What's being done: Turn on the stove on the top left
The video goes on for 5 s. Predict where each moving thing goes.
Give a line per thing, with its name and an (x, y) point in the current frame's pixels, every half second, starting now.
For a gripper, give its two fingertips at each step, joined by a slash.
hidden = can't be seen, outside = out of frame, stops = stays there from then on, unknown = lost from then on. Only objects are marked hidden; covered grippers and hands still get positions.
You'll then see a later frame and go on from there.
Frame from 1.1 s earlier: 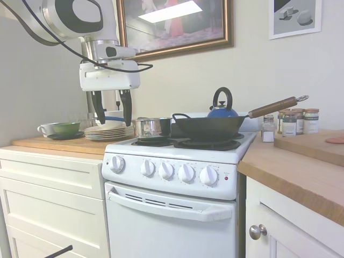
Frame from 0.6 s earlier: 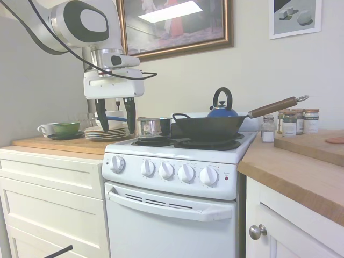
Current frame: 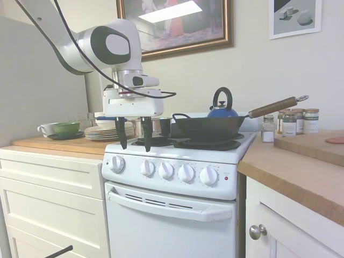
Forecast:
gripper: (147, 148)/(126, 146) (147, 152)/(134, 151) (152, 154)/(151, 154) (160, 159)/(160, 159) (163, 161)/(163, 161) (167, 164)/(167, 164) (166, 164)/(166, 164) (163, 164)/(163, 164) (160, 164)/(160, 164) (159, 168)/(159, 168) (161, 171)/(161, 171)

